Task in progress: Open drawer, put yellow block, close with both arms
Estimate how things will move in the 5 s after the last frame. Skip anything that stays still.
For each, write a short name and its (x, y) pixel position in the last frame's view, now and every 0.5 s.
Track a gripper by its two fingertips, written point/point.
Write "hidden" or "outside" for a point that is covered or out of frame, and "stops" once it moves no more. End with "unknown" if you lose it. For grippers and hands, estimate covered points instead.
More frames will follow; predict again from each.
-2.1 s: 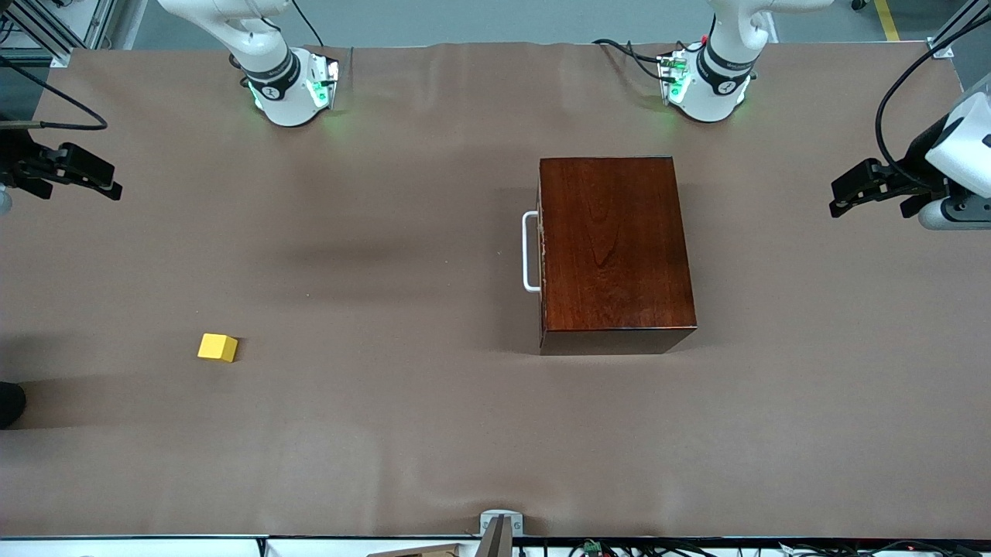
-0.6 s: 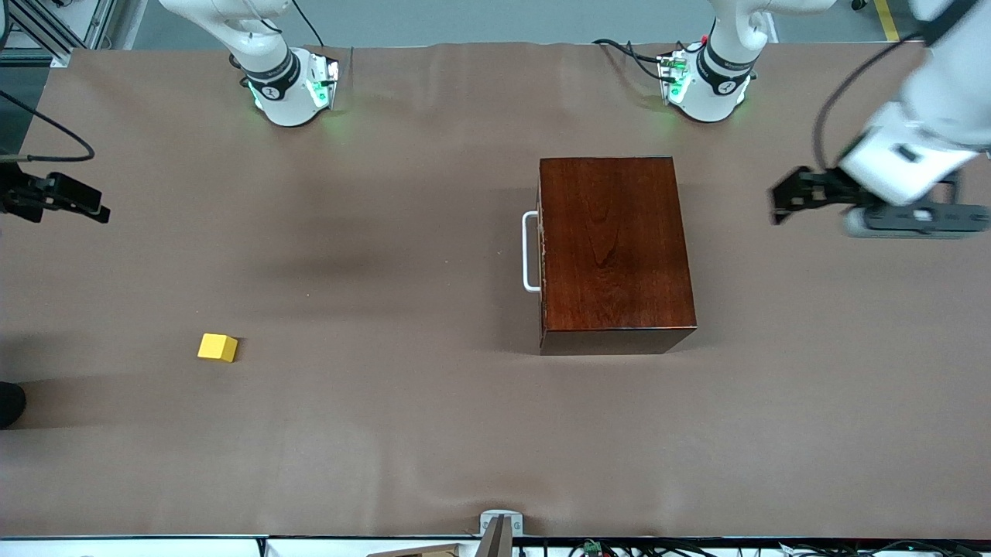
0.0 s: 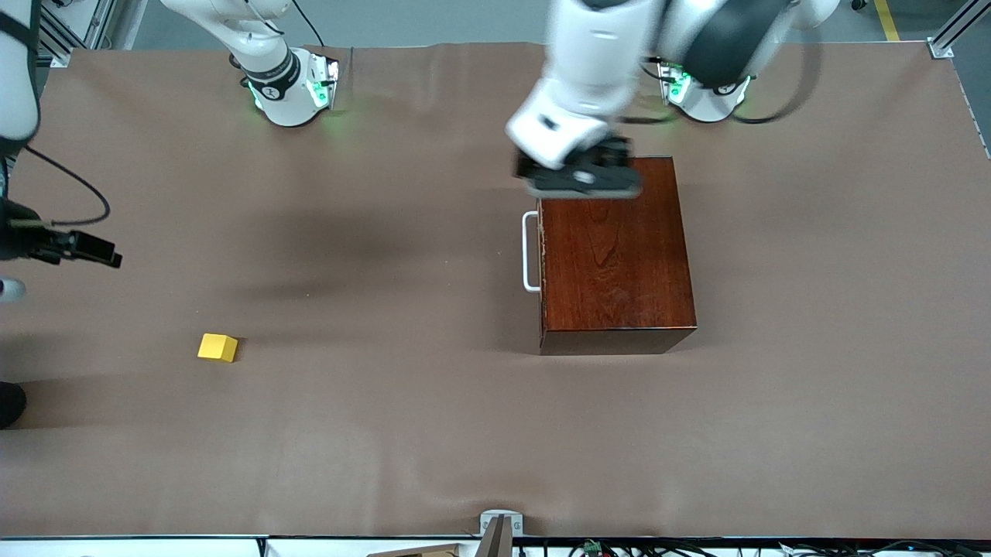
yellow block: (218, 348) (218, 348) (218, 348) (218, 348) (218, 348) (218, 348) (215, 351) (209, 355) (193, 361) (183, 357) (180, 349)
wooden drawer with white handle: (604, 254) (604, 254) (604, 254) (604, 254) (604, 254) (604, 254) (601, 254) (596, 254) (573, 254) (558, 254) (548, 254)
robot's left gripper: (536, 187)/(595, 187) (471, 174)/(523, 172) (479, 198)/(525, 195) (491, 222)/(535, 218) (487, 235)/(529, 231) (489, 239)/(531, 236) (486, 245)/(527, 242) (480, 251)/(522, 247) (451, 258)/(494, 255) (436, 253)/(479, 252) (429, 251)/(472, 251)
robot's right gripper: (62, 259)/(117, 262) (98, 303)/(148, 307) (132, 333)/(178, 336) (160, 345)/(202, 348) (178, 347)/(220, 348) (189, 348)/(229, 349) (197, 347)/(231, 348) (200, 351)/(223, 352) (180, 362)/(205, 357) (166, 366)/(190, 352) (167, 355)/(187, 334)

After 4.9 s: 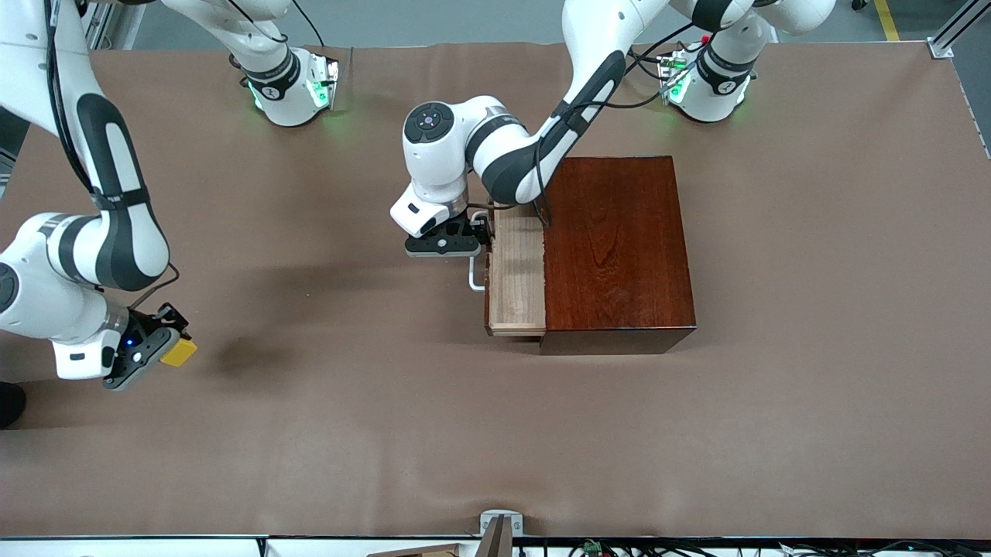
yellow block: (178, 351) (185, 340) (192, 328) (198, 316) (207, 306) (219, 298) (239, 296) (260, 296) (319, 286) (414, 271) (468, 266)
wooden drawer with white handle: (550, 254) (541, 254) (533, 254) (525, 254) (515, 254) stops
robot's left gripper: (431, 252)/(474, 251) (423, 250)/(467, 249) (416, 247)/(459, 248) (405, 245)/(449, 247) (394, 241)/(438, 245) (394, 243)/(438, 245) (384, 236)/(430, 238) (389, 230)/(437, 229) (491, 229)/(546, 222) (635, 231)/(696, 227) (765, 225)/(827, 220)
robot's right gripper: (163, 357)/(184, 337) (180, 353)/(191, 327) (196, 347)/(200, 319) (194, 333)/(194, 306) (203, 324)/(201, 297) (215, 315)/(213, 286) (236, 314)/(237, 286) (252, 314)/(253, 285) (306, 302)/(307, 273) (409, 276)/(409, 249) (464, 272)/(462, 246)

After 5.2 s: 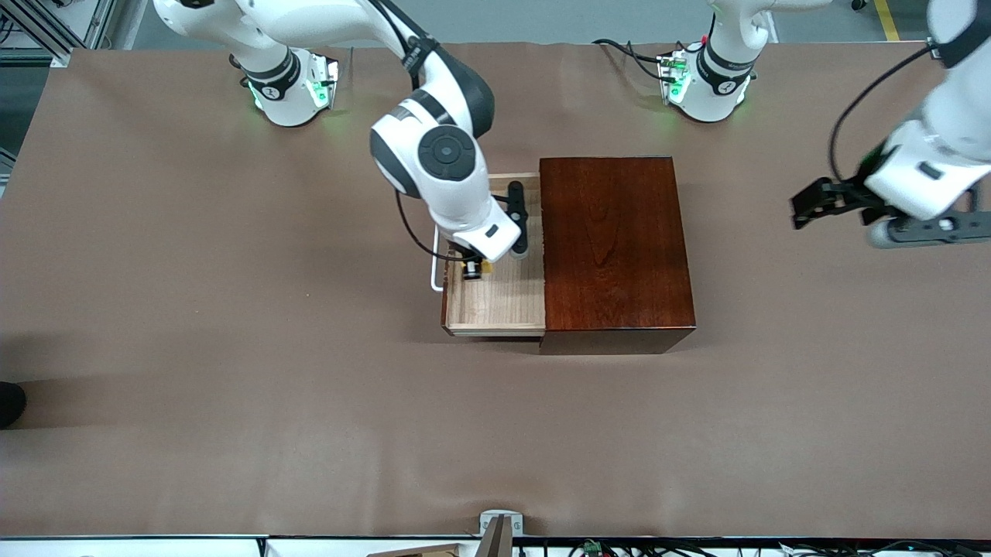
yellow block: (482, 265) (499, 259) stops
robot's left gripper: (798, 224)/(861, 219) (825, 214)/(890, 212) (821, 214)/(886, 212) (818, 214)/(884, 212) (817, 214)/(881, 212) (814, 215)/(879, 214) (783, 210)/(847, 213) (693, 197)/(754, 211) (565, 173)/(612, 209) (449, 169)/(463, 218) (429, 203)/(429, 247)
robot's right gripper: (476, 272)/(475, 246) (497, 267)/(496, 243) (497, 267)/(497, 243) (497, 274)/(497, 233) (497, 272)/(497, 230) (482, 264)/(483, 220) (375, 311)/(394, 264) (253, 329)/(298, 290) (119, 306)/(177, 280) (64, 232)/(130, 217) (50, 202)/(117, 195)

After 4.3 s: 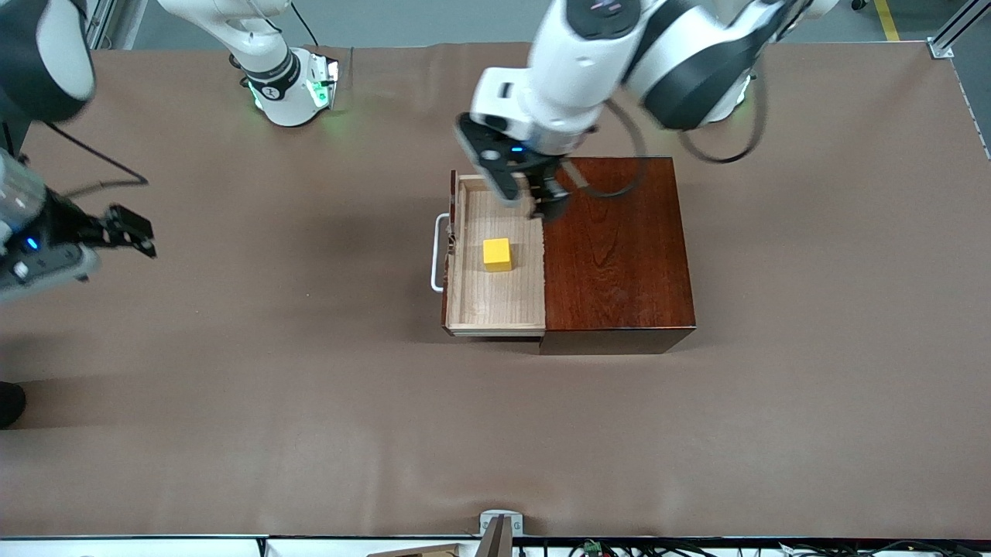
yellow block: (497, 255) (497, 255) (497, 255) (498, 255) (504, 255) (533, 255) hidden hidden hidden hidden hidden
wooden drawer with white handle: (511, 254) (512, 254) (512, 254) (514, 254) (520, 254) (552, 254) (583, 254) (592, 254) (600, 254) stops
robot's left gripper: (500, 169)/(530, 215) (429, 176)/(431, 223) (429, 222)/(428, 263) (438, 235)/(438, 275) (445, 234)/(444, 275) (478, 230)/(479, 273) (508, 229)/(508, 272) (529, 228)/(530, 271) (537, 227)/(538, 270) (514, 240)/(517, 282) (542, 243)/(566, 288)
robot's right gripper: (87, 273)/(150, 252) (64, 213)/(129, 202) (59, 198)/(123, 193) (62, 199)/(124, 196) (47, 198)/(112, 195) (41, 196)/(106, 193) (38, 196)/(104, 193) (38, 190)/(104, 188) (35, 181)/(102, 179) stops

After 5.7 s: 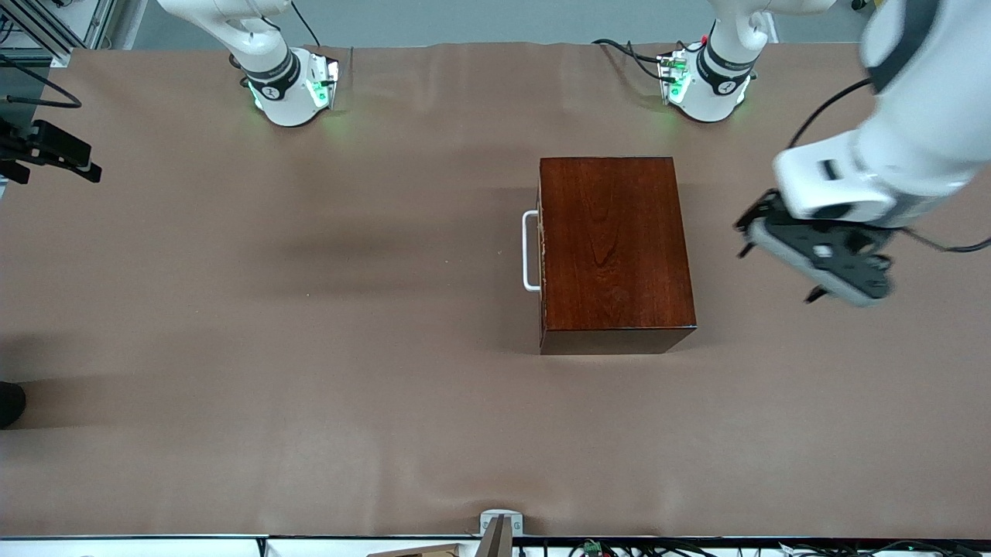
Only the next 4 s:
robot's left gripper: (747, 254)/(810, 295) (795, 241)/(864, 256) (828, 231)/(896, 228) (828, 216)/(893, 213) (839, 205)/(906, 206) (836, 207)/(903, 208) stops

